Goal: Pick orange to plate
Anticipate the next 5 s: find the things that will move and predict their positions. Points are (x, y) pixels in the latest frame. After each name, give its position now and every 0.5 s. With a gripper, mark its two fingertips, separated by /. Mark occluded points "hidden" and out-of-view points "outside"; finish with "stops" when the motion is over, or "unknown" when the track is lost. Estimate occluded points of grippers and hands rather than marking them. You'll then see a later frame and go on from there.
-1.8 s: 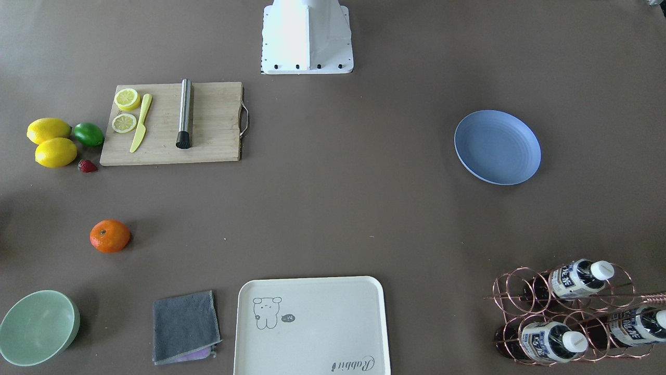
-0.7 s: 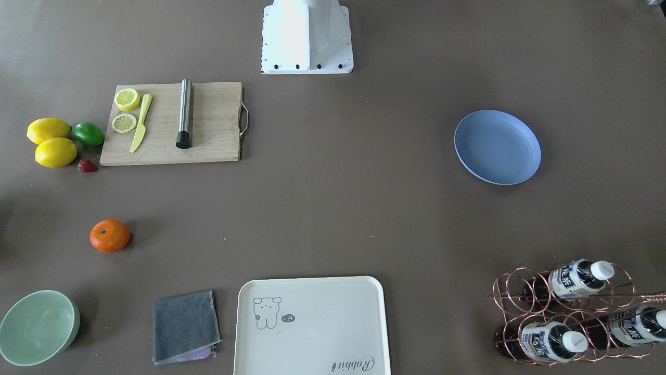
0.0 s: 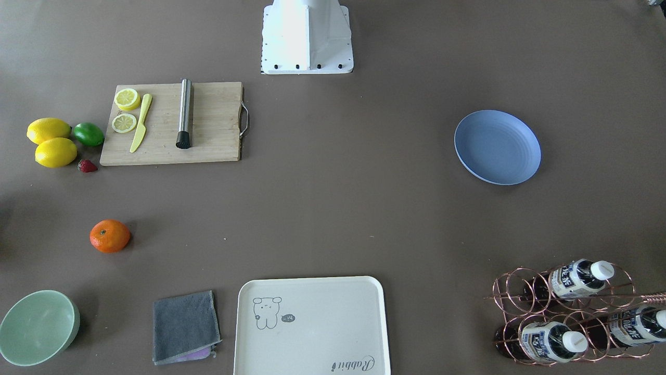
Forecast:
blue plate: (497, 147) (497, 147) (497, 147) (497, 147) (497, 147) (497, 142) (489, 137) (421, 152) (355, 166) (314, 173) (310, 178)
robot's left gripper: outside outside/(633, 150) (595, 166)/(562, 154) (560, 166)/(531, 155) (551, 158)/(527, 148) (536, 153)/(529, 150) (524, 147)/(523, 146) (480, 155)/(478, 155) (393, 170)/(392, 170) (357, 178)/(355, 177) (361, 181)/(351, 179)
robot's right gripper: outside outside (15, 182)/outside (20, 182)/outside (21, 182)/outside (21, 182)/outside (21, 182)/outside (21, 181)/outside (21, 181)/outside (20, 181)/outside (24, 185)/outside

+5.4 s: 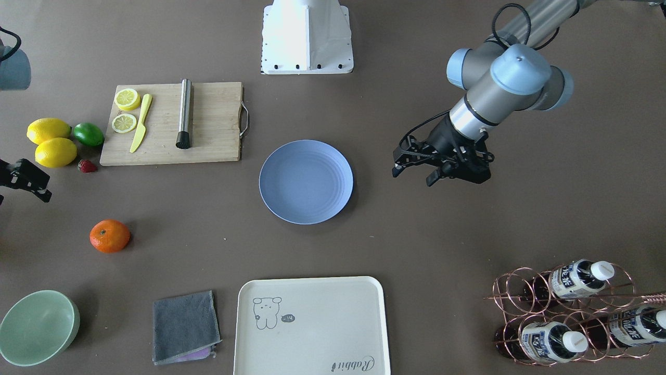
orange: (109, 236) (109, 236) (111, 236) (132, 234) (153, 231) (204, 215) (274, 190) (304, 180) stops
robot's left gripper: (429, 183)/(398, 174) (555, 180)/(521, 167) (601, 172)/(565, 159) (603, 172)/(567, 158) (603, 172)/(567, 158) (603, 172)/(567, 158) (603, 170)/(567, 157) (604, 167)/(569, 155) (629, 168)/(592, 154) outside outside
robot's right gripper: (48, 199)/(3, 203) (90, 226)/(46, 229) (117, 241)/(75, 243) (125, 239)/(85, 242) (145, 238)/(113, 237) (240, 222)/(210, 218) (305, 191)/(277, 184) (317, 187)/(287, 179) (316, 193)/(280, 184) (272, 205)/(233, 197) (177, 216)/(133, 213)

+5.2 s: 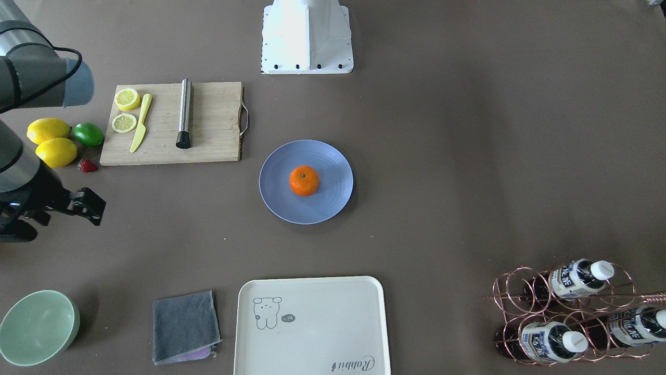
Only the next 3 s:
robot's right gripper: (94, 221)/(45, 222) outside outside outside stops

